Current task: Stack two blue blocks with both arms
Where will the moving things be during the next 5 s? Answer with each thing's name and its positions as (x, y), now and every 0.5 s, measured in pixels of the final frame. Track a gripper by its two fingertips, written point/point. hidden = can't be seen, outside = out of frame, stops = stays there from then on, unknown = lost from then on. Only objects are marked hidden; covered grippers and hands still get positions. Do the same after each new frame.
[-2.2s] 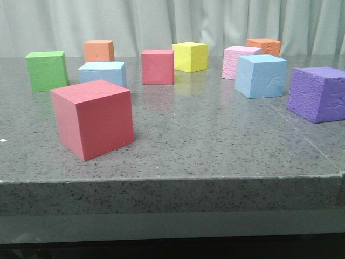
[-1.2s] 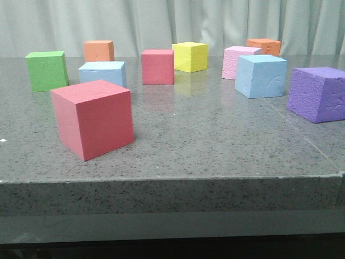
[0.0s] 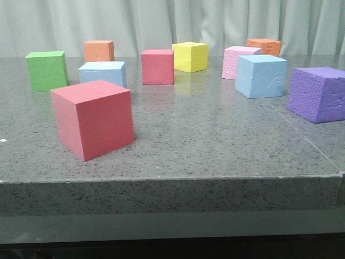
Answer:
light blue foam block: (261, 76) (261, 76) (261, 76) (261, 76) (261, 76) (261, 76) (261, 76) (261, 76) (261, 76) (261, 76) (251, 69)
right gripper: outside outside outside outside outside outside outside outside (272, 33)/(319, 26) (243, 67)/(284, 59) (237, 70)/(272, 58)

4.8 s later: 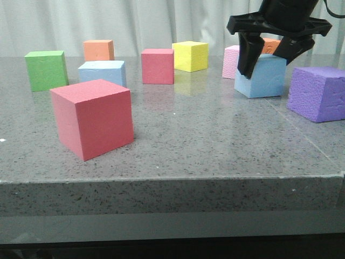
light blue foam block: (260, 76) (234, 57) (173, 69) (178, 85) stops
left gripper: outside outside outside outside outside outside outside outside outside (5, 7)/(73, 0) (47, 53)/(110, 50)
right gripper: (247, 78)/(281, 66) (220, 57)/(256, 45) (160, 71)/(198, 57) (161, 85)/(202, 75) (159, 64)/(200, 64) (178, 11)/(184, 16) outside outside outside outside outside

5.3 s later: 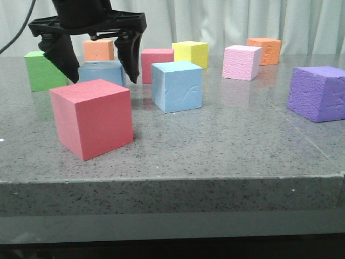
light blue foam block: (103, 81) (112, 54) (121, 27) (158, 29) (168, 43) (170, 46) stops
left gripper: (75, 83)/(135, 83) (86, 50)/(140, 52) (96, 17)/(144, 22) (133, 20)/(183, 22) (145, 37)/(194, 37) (147, 42)/(196, 40) outside outside outside outside outside

